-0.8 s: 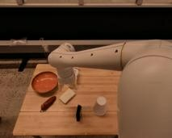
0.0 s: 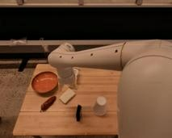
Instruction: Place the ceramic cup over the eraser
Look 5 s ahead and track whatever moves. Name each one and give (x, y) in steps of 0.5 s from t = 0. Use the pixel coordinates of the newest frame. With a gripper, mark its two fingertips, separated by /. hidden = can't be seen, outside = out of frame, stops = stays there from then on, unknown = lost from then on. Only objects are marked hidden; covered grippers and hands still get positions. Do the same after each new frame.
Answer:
robot's right gripper: (60, 90)/(77, 89) (60, 90)/(77, 89) (60, 90)/(77, 89) (61, 90)/(78, 89) (78, 88)/(95, 89) (90, 90)/(107, 93) (92, 95)/(108, 100) (93, 99)/(109, 105) (94, 101)/(110, 107) (95, 99)/(110, 104) (93, 100)/(108, 105)

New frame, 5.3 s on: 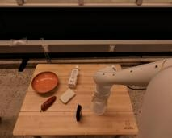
white ceramic cup: (100, 106) (98, 106) (96, 98) (91, 92) (83, 94) (79, 100) (78, 105) (78, 109) (81, 112) (83, 114) (84, 115)
robot's right gripper: (93, 101)/(105, 104) (98, 102)/(100, 102) (95, 94)/(96, 94) (90, 88)/(91, 88) (83, 91)/(84, 91) (79, 96)/(80, 96) (78, 100)/(80, 100) (75, 104)/(79, 104) (73, 108)/(89, 108) (72, 107)/(92, 109) (70, 103)/(91, 105)

